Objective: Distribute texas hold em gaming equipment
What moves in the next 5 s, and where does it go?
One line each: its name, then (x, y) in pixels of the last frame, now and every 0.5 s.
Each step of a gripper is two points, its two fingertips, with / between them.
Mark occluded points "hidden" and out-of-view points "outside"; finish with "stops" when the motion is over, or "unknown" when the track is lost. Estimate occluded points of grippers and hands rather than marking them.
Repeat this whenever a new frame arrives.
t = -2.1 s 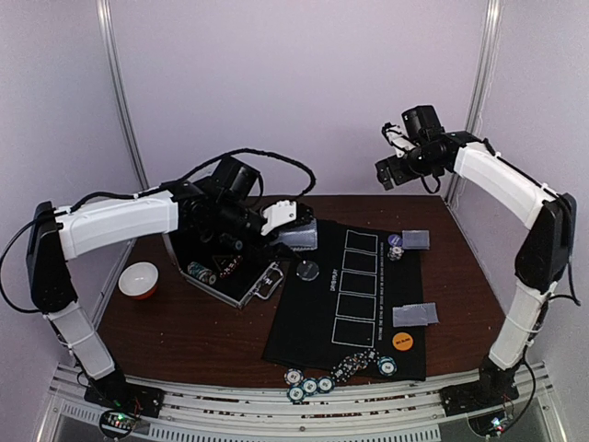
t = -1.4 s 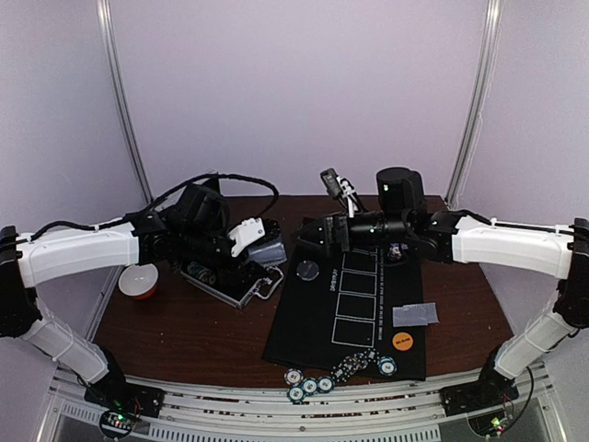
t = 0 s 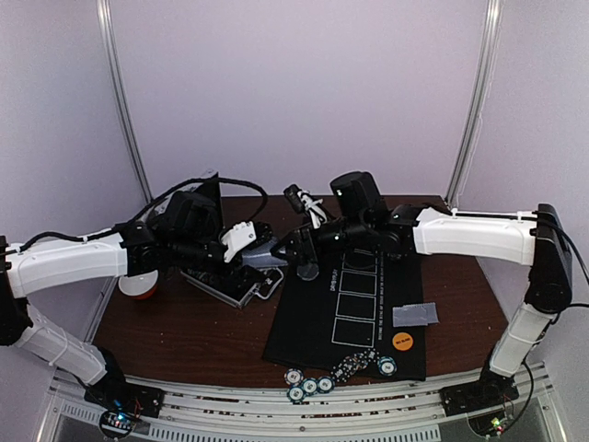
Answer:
ten of diamonds card: (266, 254) (272, 254) (281, 252) (294, 268) (307, 283) (300, 298) (301, 299) (304, 300) (328, 302) (339, 297) (348, 314)
right gripper: (271, 250)/(273, 255) (280, 249)/(283, 253) (292, 245)/(295, 249) (305, 261)/(307, 265) (317, 277)/(319, 281) (310, 293)/(313, 297) (311, 293)/(313, 298) (314, 293)/(317, 298) (335, 294)/(339, 299) (346, 294)/(348, 299) (358, 313)/(360, 318)

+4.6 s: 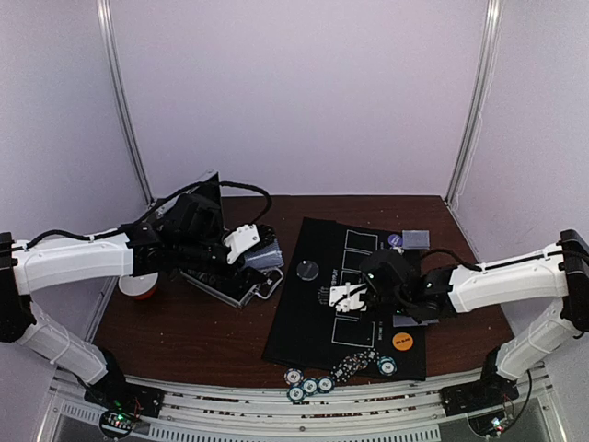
ten of diamonds card: (341, 295) (351, 322) (344, 329) (347, 331) stops
black-suited face card: (264, 256) (264, 256) (264, 256) (264, 256) (264, 256) (264, 256) (264, 256) (266, 256) (270, 256) (280, 253) (326, 227)
right gripper: (348, 294)/(350, 298) (362, 321)/(364, 326) (356, 326)/(358, 331) (358, 324)/(362, 333) (313, 285)/(319, 294) (270, 249)/(278, 258) (262, 250)/(268, 260) (269, 253)/(272, 257) (276, 250)/(278, 255) (287, 245)/(290, 249) (335, 221)/(337, 225)

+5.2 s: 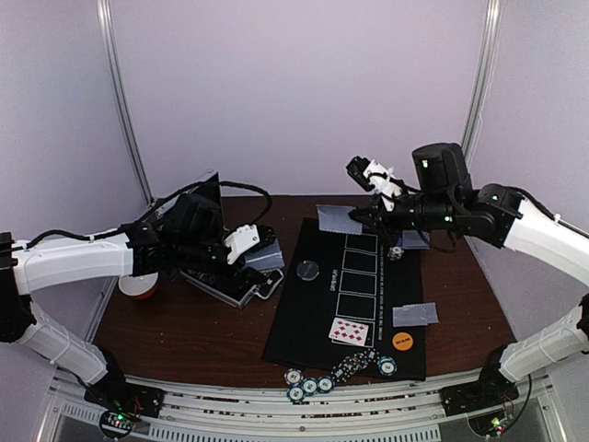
black-suited face card: (340, 219) (352, 273) (346, 295) (347, 305) (352, 308) stops
right gripper: (349, 214)/(352, 217) (362, 272)/(364, 277) (357, 293)/(358, 298) (359, 303)/(361, 307) (363, 303)/(366, 310) (348, 242)/(358, 256) (305, 234)/(314, 247) (267, 246)/(274, 256) (270, 250)/(274, 256) (276, 250)/(279, 254) (282, 248)/(285, 252)

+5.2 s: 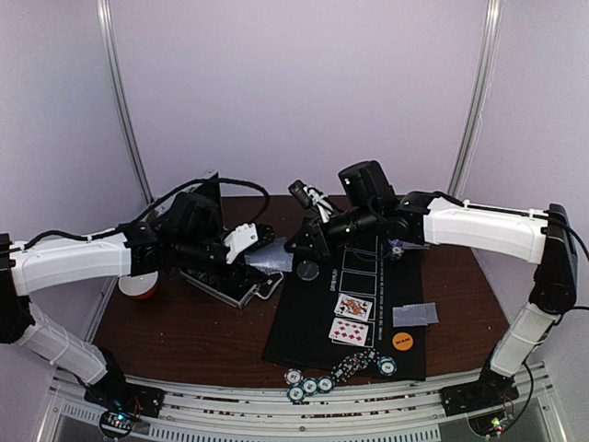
five of diamonds card: (272, 256) (278, 254) (284, 255) (321, 215) (357, 202) (353, 247) (351, 278) (353, 286) (353, 285) stops
blue-backed playing card: hidden (271, 256) (272, 256) (273, 256) (273, 256) (273, 256) (273, 256) (274, 257) (291, 307) (307, 320) (307, 320)
right gripper: (284, 246)/(287, 250) (290, 245)/(293, 250) (296, 244)/(299, 249) (335, 208)/(337, 212) (370, 197)/(372, 201) (365, 244)/(367, 248) (364, 275)/(366, 280) (365, 282)/(367, 287) (363, 277)/(369, 287) (363, 267)/(373, 280) (339, 237)/(355, 251)

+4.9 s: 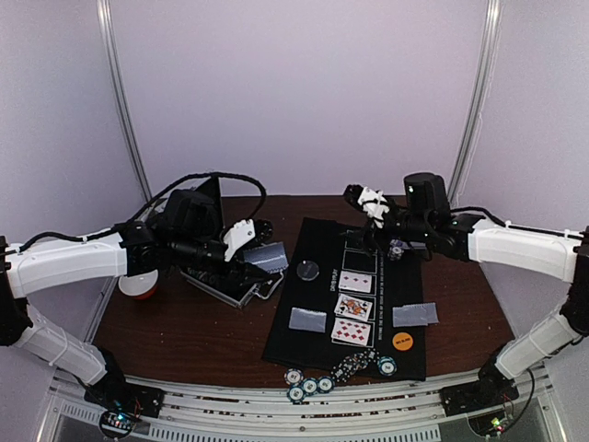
blue-backed playing card: (307, 320) (307, 320) (307, 320) (304, 316) (312, 271) (339, 265) (357, 261) stops
right gripper: (341, 233)/(357, 248) (323, 274)/(337, 284) (309, 308)/(318, 313) (307, 308)/(312, 311) (318, 263)/(322, 266) (343, 256)/(346, 259) (359, 251)/(364, 254) (359, 251)/(371, 255) (346, 212)/(367, 228) (296, 227)/(320, 246) (268, 253)/(283, 265)

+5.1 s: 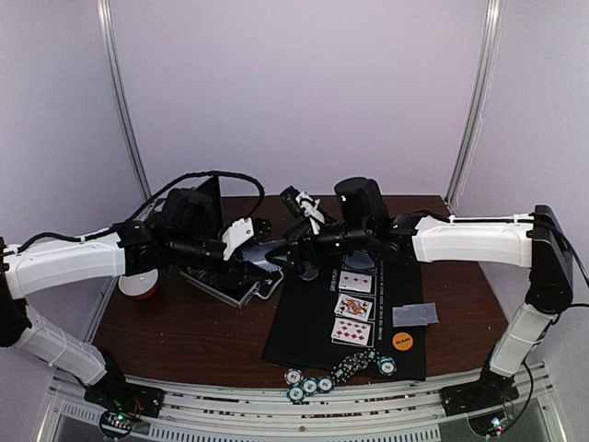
deck of blue-backed cards: (264, 257) (263, 255) (262, 255) (262, 255) (262, 255) (262, 255) (263, 256) (264, 260) (251, 285) (235, 327) (234, 336)
blue-backed playing card: (265, 256) (271, 253) (282, 245) (331, 193) (352, 201) (358, 239) stops
left gripper: (263, 240)/(271, 276) (261, 239)/(270, 274) (261, 239)/(270, 274) (261, 239)/(270, 274) (261, 239)/(270, 274) (261, 239)/(270, 274) (262, 239)/(271, 275) (265, 243)/(271, 279) (250, 270)/(259, 303) (233, 314)/(240, 343) (238, 318)/(233, 345)
right gripper: (266, 255)/(280, 266) (274, 251)/(278, 256) (286, 244)/(289, 249) (334, 194)/(337, 198) (354, 202)/(357, 205) (361, 238)/(365, 240) (362, 242)/(367, 243) (366, 237)/(378, 239) (358, 205)/(367, 209) (346, 207)/(357, 215) (357, 199)/(369, 210)

